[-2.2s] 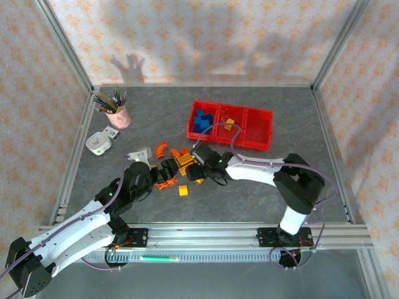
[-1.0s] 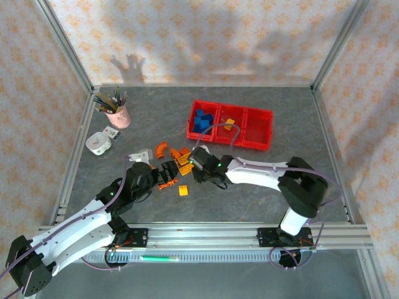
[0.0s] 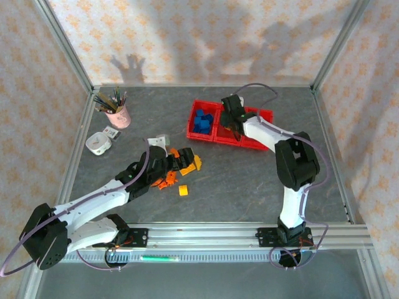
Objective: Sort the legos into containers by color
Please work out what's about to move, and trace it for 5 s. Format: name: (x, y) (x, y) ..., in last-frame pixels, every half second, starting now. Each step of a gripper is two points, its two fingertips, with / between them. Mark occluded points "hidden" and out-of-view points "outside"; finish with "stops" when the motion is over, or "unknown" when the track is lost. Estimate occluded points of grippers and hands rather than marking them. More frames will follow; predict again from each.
curved yellow brick: (197, 162) (197, 162) (197, 162) hidden hidden hidden hidden hidden hidden (231, 131) (231, 131)
robot's left gripper: (171, 153)/(190, 149) (171, 151)/(189, 146) (160, 157)/(178, 152) (158, 163)/(175, 157) (157, 163)/(174, 156) (157, 163)/(174, 157) (167, 162)/(185, 157) (181, 154)/(198, 150) (180, 150)/(197, 146) (162, 155)/(179, 150) (154, 162)/(172, 155)
robot's right gripper: (224, 118)/(232, 119) (220, 122)/(232, 124) (196, 153)/(210, 151) (194, 161)/(207, 160) (195, 162)/(203, 161) (200, 160)/(204, 160) (224, 132)/(228, 133) (225, 121)/(231, 122) (221, 122)/(233, 124) (194, 149)/(210, 147) (180, 161)/(198, 155)

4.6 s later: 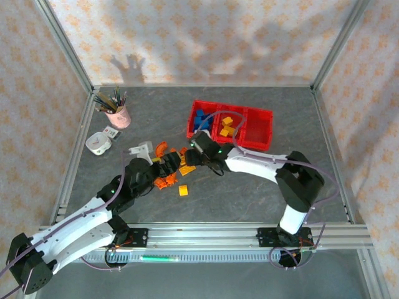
long yellow brick: (186, 159) hidden hidden hidden hidden hidden hidden hidden (234, 124) stops
robot's left gripper: (159, 158)/(176, 152) (154, 162)/(172, 156) (154, 163)/(171, 157) (153, 163)/(171, 156) (156, 164)/(174, 157) (171, 156)/(189, 151) (178, 151)/(196, 147) (177, 148)/(194, 143) (158, 158)/(176, 152) (150, 163)/(167, 156) (150, 164)/(167, 156)
robot's right gripper: (189, 157)/(205, 153) (178, 162)/(196, 155) (177, 162)/(194, 155) (180, 161)/(192, 156) (192, 153)/(205, 150) (221, 123)/(234, 124) (225, 115)/(240, 117) (218, 122)/(235, 123) (195, 154)/(212, 150) (183, 172)/(200, 167) (180, 172)/(198, 167)

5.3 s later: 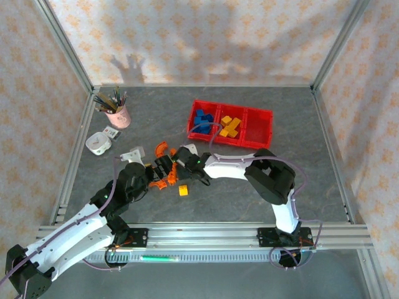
robot's left gripper: (149, 164)/(167, 156) (149, 164)/(167, 156) (155, 163)/(173, 156) (166, 155)/(185, 150) (169, 151)/(188, 146) (160, 152)/(179, 146) (145, 163)/(163, 155) (137, 169)/(154, 159) (136, 170)/(154, 160) (136, 170)/(154, 160) (145, 167)/(163, 159)
robot's right gripper: (182, 171)/(198, 166) (184, 170)/(198, 166) (201, 146)/(215, 145) (223, 116)/(236, 118) (223, 115)/(239, 116) (208, 140)/(226, 139) (183, 174)/(202, 170) (175, 192)/(193, 187) (176, 190)/(188, 187) (180, 188)/(186, 187) (195, 167)/(201, 167)

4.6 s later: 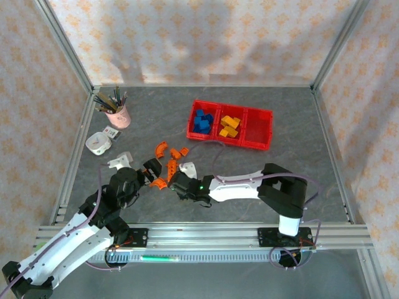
long orange lego piece: (172, 173) (172, 173) (172, 173) (172, 173) (172, 173) (172, 173) (172, 173) (174, 172) (191, 165) (207, 158) (232, 145)
robot's left gripper: (137, 170)/(155, 160) (148, 166)/(167, 158) (162, 155)/(180, 149) (164, 150)/(182, 143) (151, 154)/(168, 146) (141, 162)/(158, 153) (132, 169)/(149, 159) (131, 171)/(148, 161) (133, 172)/(150, 161) (139, 168)/(156, 159) (153, 160)/(170, 152)
robot's right gripper: (180, 187)/(187, 186) (204, 158)/(210, 158) (228, 122)/(234, 123) (223, 115)/(235, 117) (195, 139)/(211, 139) (178, 162)/(195, 161) (164, 172)/(180, 169) (169, 171)/(180, 170) (175, 170)/(181, 169) (187, 166)/(192, 165) (230, 141)/(236, 142)

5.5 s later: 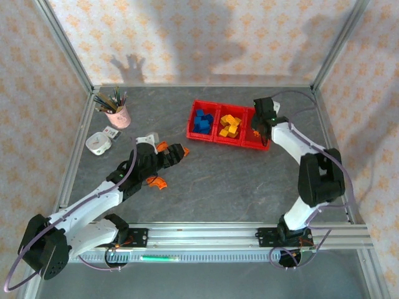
sloped orange brick: hidden hidden hidden (176, 153) hidden hidden hidden (205, 136) hidden hidden hidden
robot's left gripper: (163, 153)/(180, 146) (165, 150)/(181, 144) (154, 150)/(171, 143) (142, 162)/(159, 153) (136, 166)/(153, 156) (135, 168)/(152, 158) (135, 168)/(153, 158) (139, 165)/(157, 156) (160, 155)/(178, 148) (175, 148)/(192, 143) (176, 146)/(194, 141)
robot's right gripper: (257, 122)/(263, 124) (252, 120)/(262, 124) (224, 127)/(236, 129) (184, 156)/(198, 153) (169, 155)/(181, 149) (170, 154)/(177, 150) (171, 154)/(175, 152) (185, 144)/(188, 143) (238, 121)/(241, 122) (255, 116)/(259, 117) (250, 116)/(257, 119)

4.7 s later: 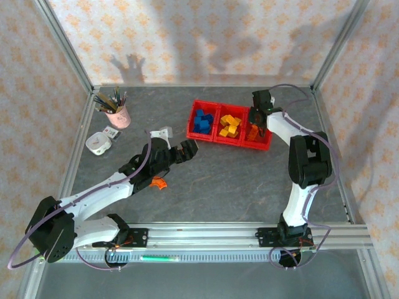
robot's left gripper: (177, 147)/(194, 141) (174, 144)/(192, 138) (160, 154)/(177, 148) (144, 164)/(162, 156) (143, 167)/(161, 158) (143, 167)/(161, 158) (144, 167)/(161, 159) (145, 167)/(163, 159) (160, 161)/(178, 155) (177, 154)/(195, 149) (178, 150)/(196, 146)
robot's right gripper: (254, 117)/(259, 119) (245, 114)/(254, 117) (202, 138)/(214, 136) (178, 156)/(192, 151) (177, 154)/(190, 148) (173, 159)/(182, 154) (173, 157)/(180, 154) (184, 155)/(189, 153) (223, 133)/(229, 134) (252, 121)/(257, 123) (248, 117)/(258, 120)

